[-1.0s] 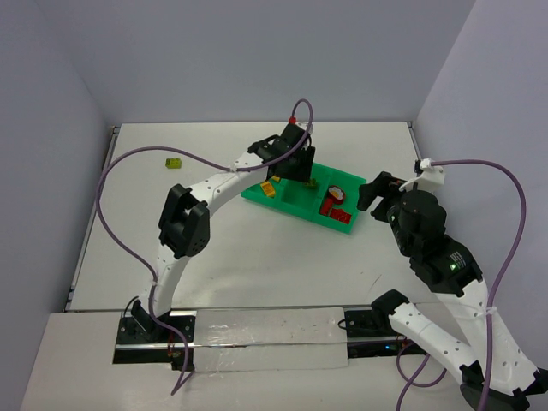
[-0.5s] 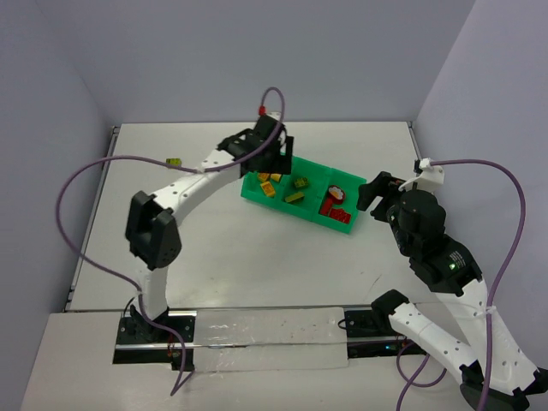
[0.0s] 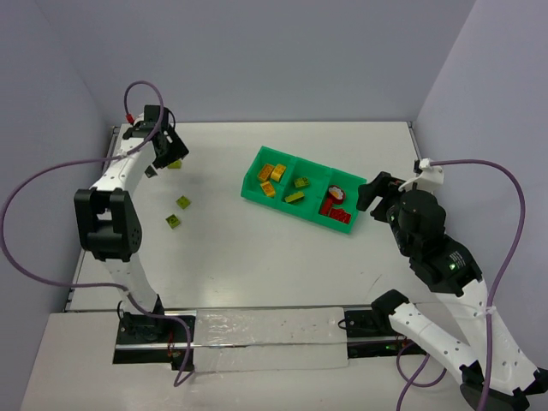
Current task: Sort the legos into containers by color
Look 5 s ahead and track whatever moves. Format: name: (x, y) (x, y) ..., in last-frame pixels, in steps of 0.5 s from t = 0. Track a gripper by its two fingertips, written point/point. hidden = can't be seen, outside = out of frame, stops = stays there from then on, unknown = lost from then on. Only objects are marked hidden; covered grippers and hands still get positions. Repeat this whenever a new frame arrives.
lime green brick: (174, 163) (174, 163) (174, 163) (174, 162) (175, 165) (187, 164) (230, 167) (287, 184) (311, 192) stops
robot's left gripper: (157, 173)/(180, 158) (158, 171)/(178, 156) (167, 175)/(180, 157) (168, 170)/(176, 151) (170, 168)/(174, 159) (178, 171)/(184, 165) (257, 161)/(266, 159) (297, 168)/(307, 167) (284, 165)/(305, 163) (169, 188)/(195, 174) (170, 209)/(190, 197)

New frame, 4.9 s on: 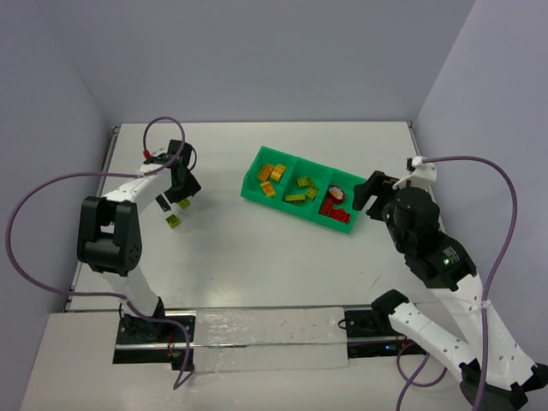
small lime green brick: (183, 202) (184, 203) (185, 203) hidden hidden (295, 187) stops
robot's left gripper: (170, 208)/(191, 196) (175, 210)/(192, 200) (181, 205)/(188, 201) (251, 177)/(261, 175) (300, 175)/(309, 175) (290, 173)/(312, 172) (158, 215)/(183, 199) (162, 229)/(181, 215) (177, 218)/(184, 214) (246, 173)/(254, 172) (294, 177)/(303, 176)

